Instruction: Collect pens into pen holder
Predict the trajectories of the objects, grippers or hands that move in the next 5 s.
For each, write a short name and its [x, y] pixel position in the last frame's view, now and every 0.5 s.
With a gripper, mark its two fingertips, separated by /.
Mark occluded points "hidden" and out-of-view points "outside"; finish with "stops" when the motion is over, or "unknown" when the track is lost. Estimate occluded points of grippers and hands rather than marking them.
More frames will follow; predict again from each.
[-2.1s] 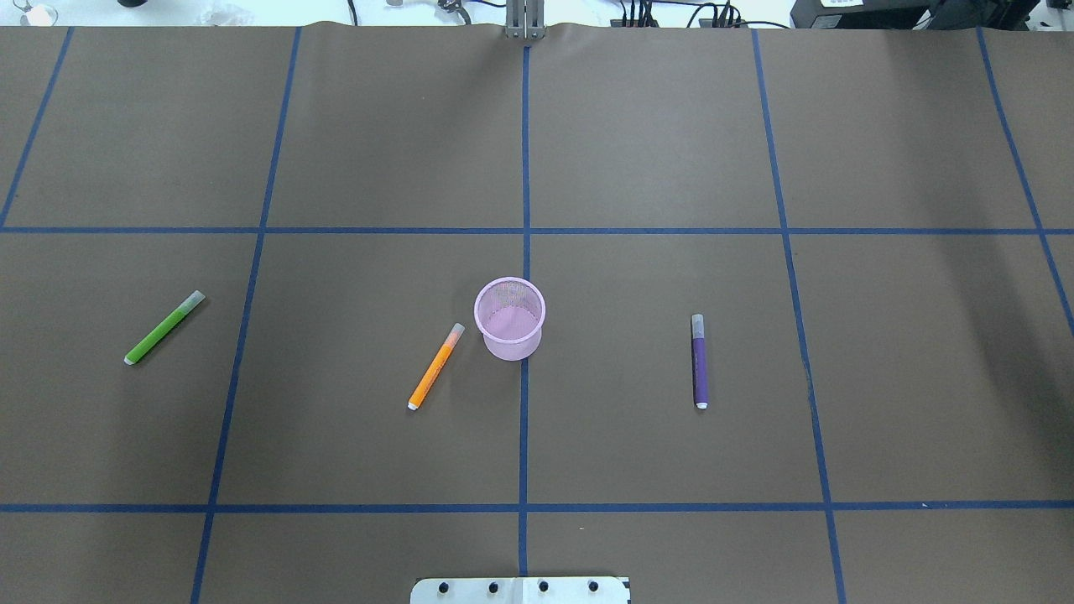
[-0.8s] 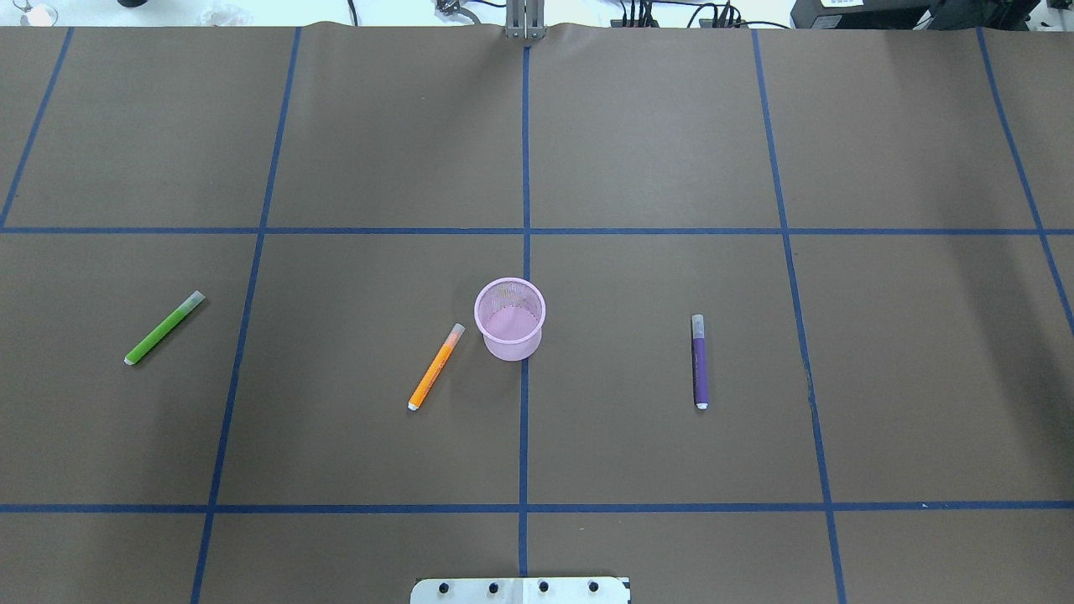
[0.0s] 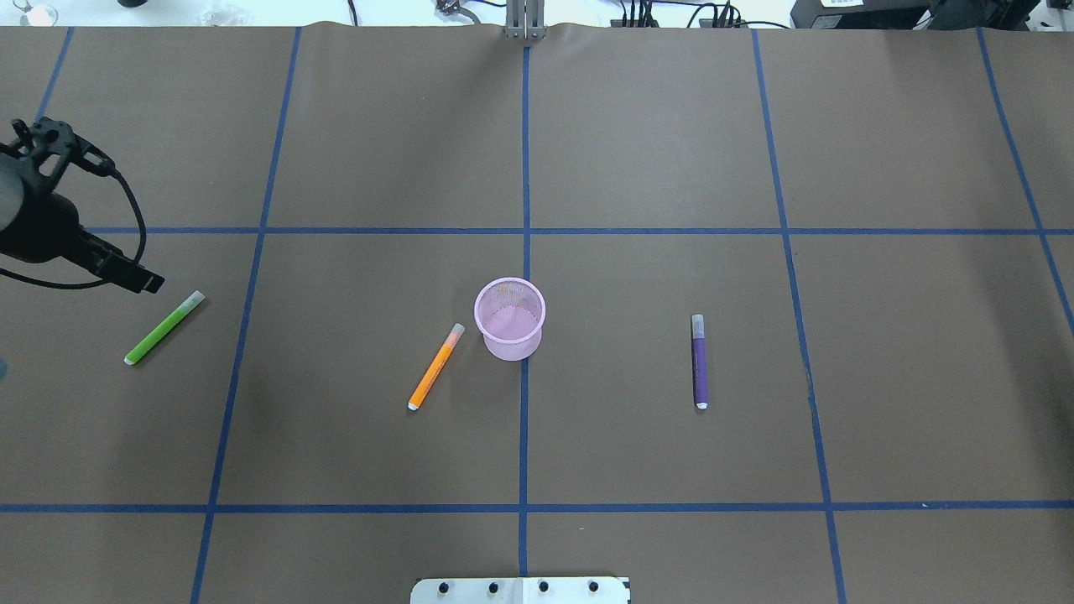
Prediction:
green pen: [164, 327] [164, 327] [164, 327] [164, 327] [164, 327] [164, 327] [164, 327] [169, 317] [184, 289] [198, 260] [241, 228]
robot's left gripper: [118, 259]/[165, 292] [143, 279]/[184, 315] [165, 297]/[199, 331] [172, 310]/[198, 344] [172, 312]/[194, 342] [170, 313]/[186, 334] [168, 312]/[183, 332] [168, 314]/[182, 332] [171, 319]/[176, 326] [172, 279]/[178, 287] [242, 207]/[250, 214]

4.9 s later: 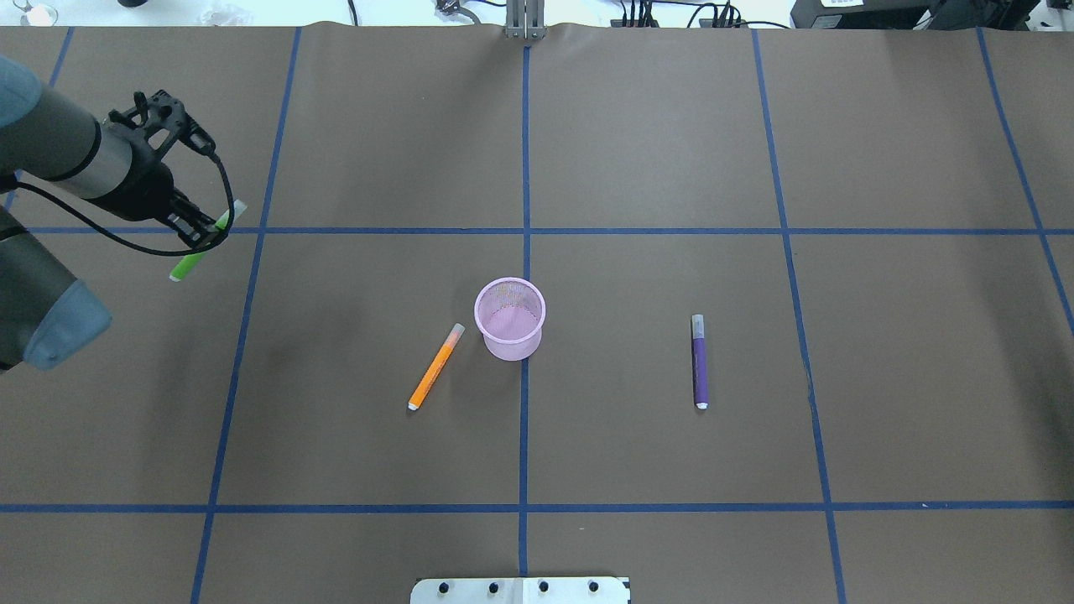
green pen: [208, 240] [320, 198] [437, 196] [498, 233] [537, 276] [531, 284] [523, 302] [517, 314] stops
robot's left gripper: [218, 226]/[225, 234] [326, 185]/[335, 191] [438, 175]/[448, 181] [516, 227]/[526, 235] [535, 251]/[545, 259] [528, 258]/[539, 266] [499, 239]/[541, 272] [361, 175]/[419, 212] [218, 152]/[282, 172] [184, 158]/[250, 173] [184, 158]/[250, 173]

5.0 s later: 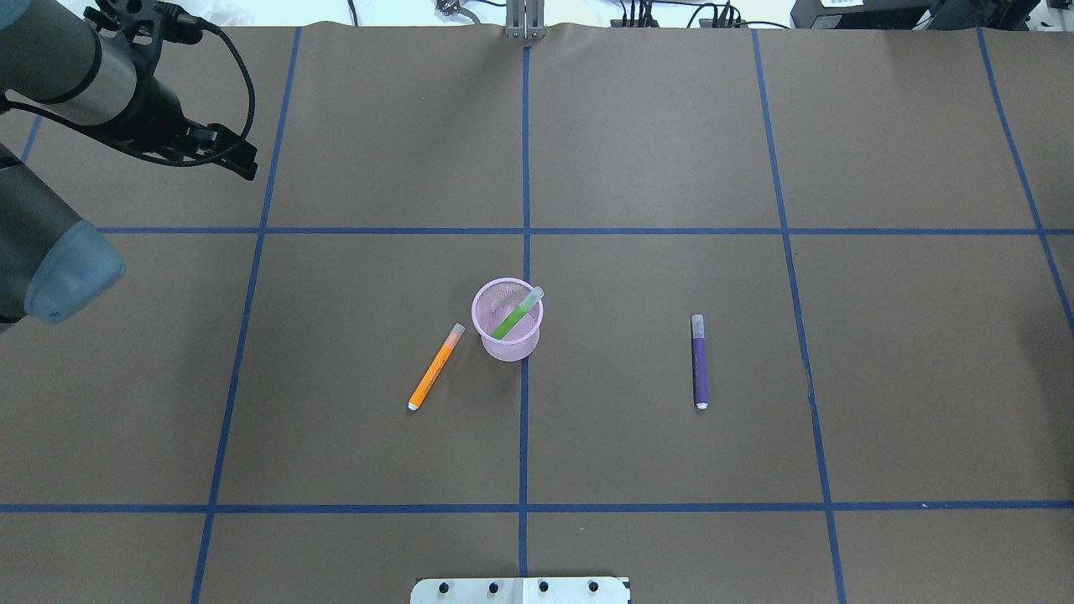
yellow pen: hidden hidden hidden hidden hidden [980, 190] [741, 184] [587, 219] [533, 257] [525, 278] [520, 299]
robot's right gripper: outside outside outside outside outside [976, 170]/[988, 172] [746, 155]/[757, 160] [582, 195]/[595, 198] [525, 231]/[538, 231] [503, 251]/[516, 249] [499, 262]/[512, 260]

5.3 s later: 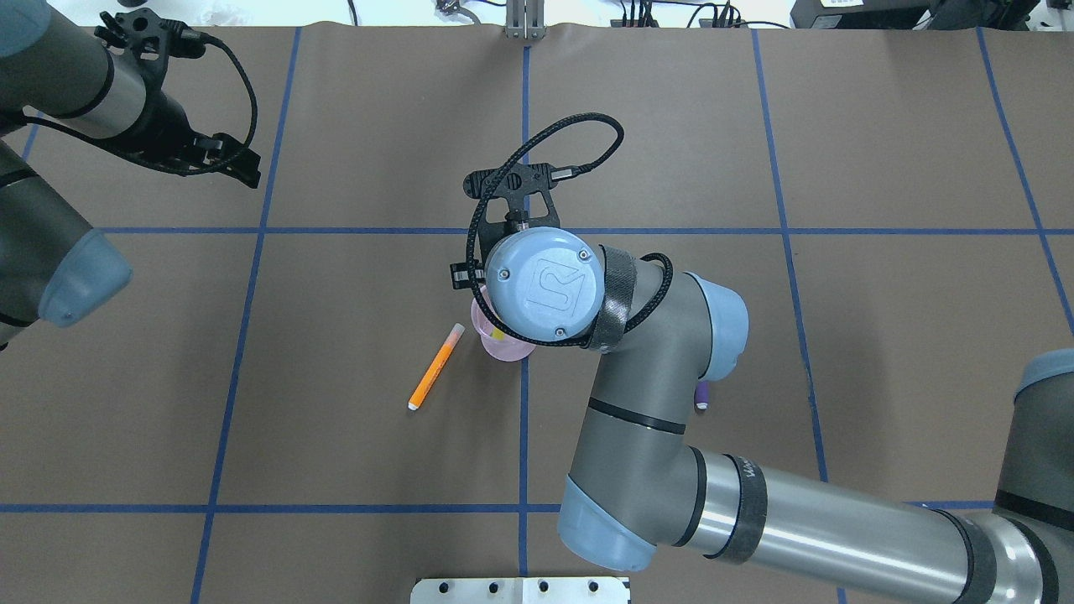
robot's left gripper: [189, 170]/[254, 182] [194, 168]/[259, 180] [233, 178]/[298, 187] [243, 178]/[307, 186] stops
robot's right gripper: [498, 266]/[519, 263] [514, 275]/[570, 267] [609, 256]/[663, 253] [697, 265]/[742, 267] [702, 295]/[744, 298] [686, 335]/[727, 336] [694, 345]/[722, 346] [691, 346]/[718, 347] [687, 350]/[715, 351] [688, 352]/[715, 354] [693, 355]/[711, 357]

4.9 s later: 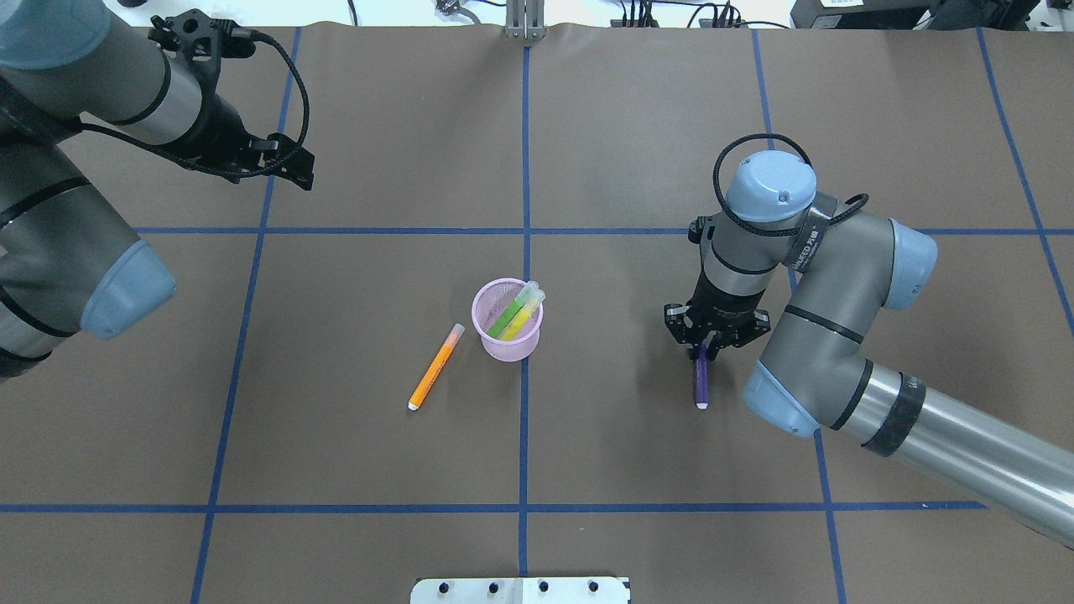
purple pen: [700, 361] [694, 353] [669, 304] [598, 237] [527, 245] hidden hidden [493, 304] stops
robot's left gripper: [241, 176]/[307, 183] [241, 175]/[307, 182] [260, 184]/[324, 194] [320, 238]/[383, 251] [322, 243]/[385, 256] [314, 250]/[376, 264] [315, 253]/[378, 267] [334, 285]/[395, 301] [370, 329]/[421, 350] [408, 325]/[457, 348] [408, 323]/[456, 346]
robot's right gripper: [691, 355]/[714, 356] [690, 355]/[702, 356] [666, 296]/[679, 297] [595, 219]/[608, 220] [519, 217]/[532, 218] [503, 270]/[517, 270] [503, 279]/[519, 279] [506, 256]/[572, 258] [630, 216]/[699, 215] [696, 202]/[764, 200] [730, 208]/[799, 203]

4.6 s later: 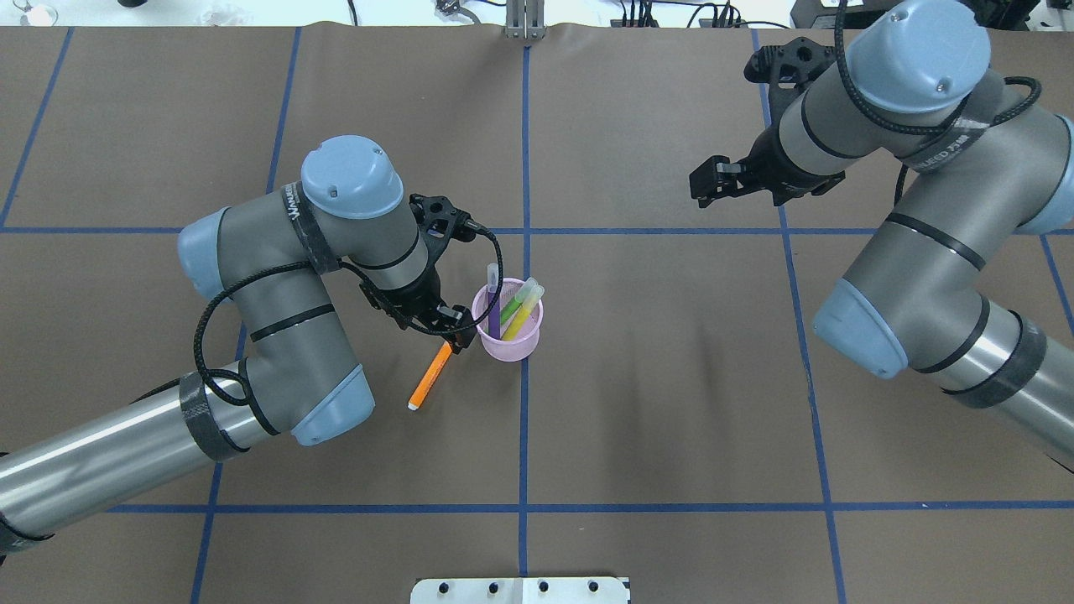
orange pen: [436, 367] [436, 367] [436, 367] [436, 367] [436, 367] [436, 367] [434, 365] [433, 361] [435, 343] [451, 313] [479, 293]
robot's left gripper: [409, 325]/[457, 347] [409, 324]/[457, 347] [413, 336]/[460, 358] [415, 343]/[460, 367] [418, 348]/[460, 371] [420, 351]/[455, 370] [427, 356]/[444, 366] [431, 354]/[440, 359] [431, 339]/[441, 343] [440, 310]/[452, 313] [484, 279]/[495, 283]
robot's right gripper: [702, 202]/[770, 200] [733, 209]/[801, 203] [739, 213]/[807, 207] [739, 213]/[808, 207] [738, 212]/[807, 206] [738, 211]/[806, 206] [742, 208]/[811, 203] [748, 209]/[817, 205] [749, 207]/[819, 203] [755, 202]/[824, 198] [767, 198]/[837, 195]

